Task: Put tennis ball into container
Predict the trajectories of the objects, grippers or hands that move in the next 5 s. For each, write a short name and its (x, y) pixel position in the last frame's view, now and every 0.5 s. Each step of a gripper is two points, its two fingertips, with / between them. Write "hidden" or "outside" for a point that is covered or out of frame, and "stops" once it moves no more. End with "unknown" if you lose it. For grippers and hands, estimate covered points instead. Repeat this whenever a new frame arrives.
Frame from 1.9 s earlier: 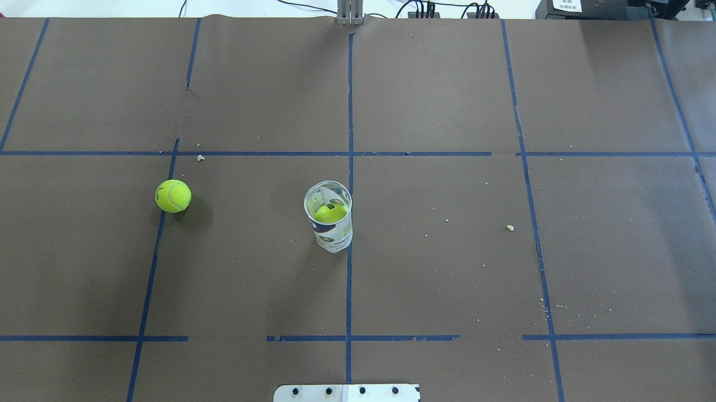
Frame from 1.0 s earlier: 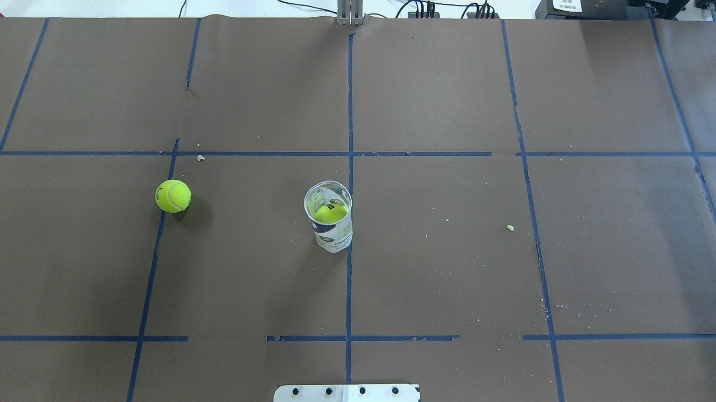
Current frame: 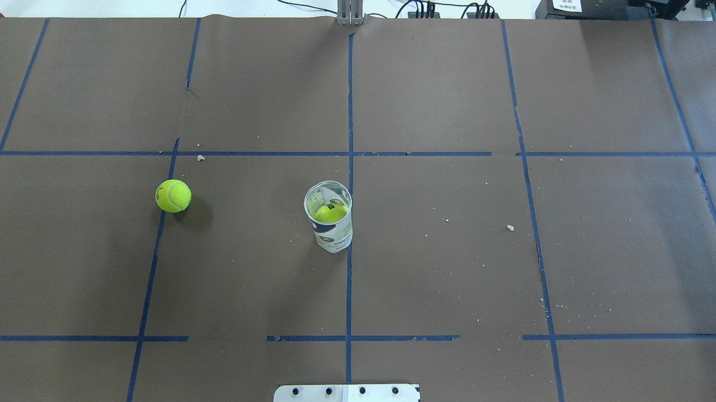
yellow tennis ball: (173, 195) (173, 195) (173, 195) (173, 195) (173, 195) (173, 195) (173, 195) (172, 188) (168, 172) (208, 170) (266, 173)
robot's left gripper: outside (14, 154)/(61, 150) (87, 182)/(130, 173) (129, 187)/(170, 177) (148, 197)/(189, 188) (151, 199)/(191, 190) (155, 207)/(195, 199) (168, 206)/(194, 201) (164, 193)/(192, 188) (172, 164)/(204, 155) (257, 190)/(290, 176)

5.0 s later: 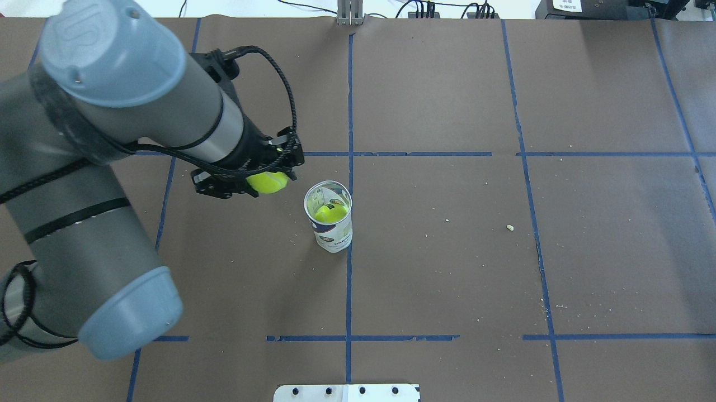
yellow tennis ball: (266, 173) (318, 198) (328, 203) stops
robot's left gripper: (257, 190)/(290, 176) (308, 213)/(340, 198) (310, 214)/(342, 199) (305, 215)/(347, 195) (297, 215)/(349, 191) (236, 190)/(291, 177) (135, 149)/(187, 149) (3, 125)/(50, 132) outside outside outside

